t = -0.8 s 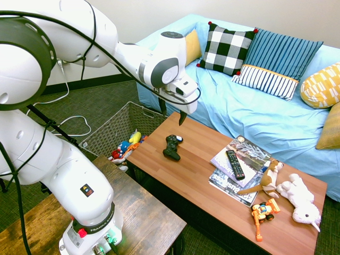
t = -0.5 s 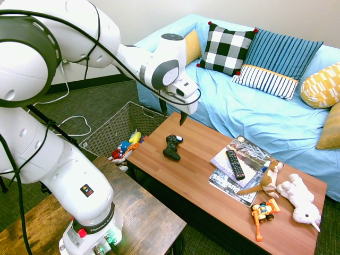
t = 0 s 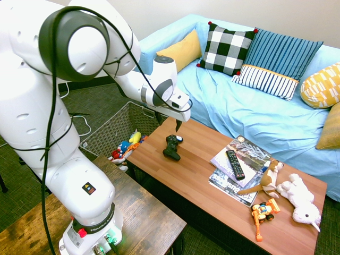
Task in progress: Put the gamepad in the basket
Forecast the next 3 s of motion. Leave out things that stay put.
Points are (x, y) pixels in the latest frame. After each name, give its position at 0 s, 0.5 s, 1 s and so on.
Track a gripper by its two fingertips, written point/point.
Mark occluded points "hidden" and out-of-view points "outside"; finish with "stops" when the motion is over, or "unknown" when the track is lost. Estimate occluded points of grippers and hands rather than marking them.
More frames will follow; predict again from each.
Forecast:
black gamepad: (172, 147) (172, 147) (172, 147) (172, 147) (172, 147) (160, 131) (144, 109)
gripper: (177, 129)/(163, 123) (179, 130)/(165, 125) (177, 139)/(163, 136) (179, 146)/(165, 144) (179, 145)/(167, 142) (176, 136)/(167, 134) (152, 106)/(143, 106)

